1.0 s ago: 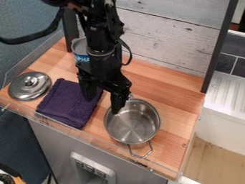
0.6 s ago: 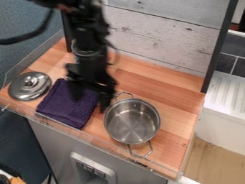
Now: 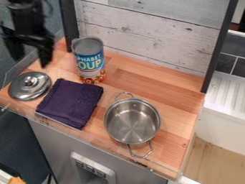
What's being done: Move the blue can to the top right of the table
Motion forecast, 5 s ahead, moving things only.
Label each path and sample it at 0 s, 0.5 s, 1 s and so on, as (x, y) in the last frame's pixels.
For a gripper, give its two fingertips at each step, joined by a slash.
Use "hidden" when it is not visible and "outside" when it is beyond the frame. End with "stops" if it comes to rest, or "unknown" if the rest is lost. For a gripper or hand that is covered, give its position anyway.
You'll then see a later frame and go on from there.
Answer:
blue alphabet soup can: (89, 60) (90, 61) (92, 62) (95, 63) (96, 63) (95, 63) (92, 63) (88, 63) (90, 65) (99, 67) (120, 71)
black robot gripper: (17, 60)/(44, 67) (7, 48)/(33, 52) (37, 47)/(63, 51) (68, 46)/(93, 49) (83, 48)/(108, 53) (88, 50)/(113, 58) (68, 51)/(93, 58) (48, 53)/(74, 58) (42, 54)/(69, 59) (49, 58)/(75, 62) (75, 64)/(100, 68)

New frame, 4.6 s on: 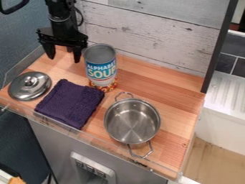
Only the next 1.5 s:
blue alphabet soup can: (101, 68) (124, 72) (142, 75) (150, 77)
black robot gripper: (51, 59)/(77, 63) (81, 65)/(106, 69) (104, 68)/(129, 72) (116, 66)/(141, 70)

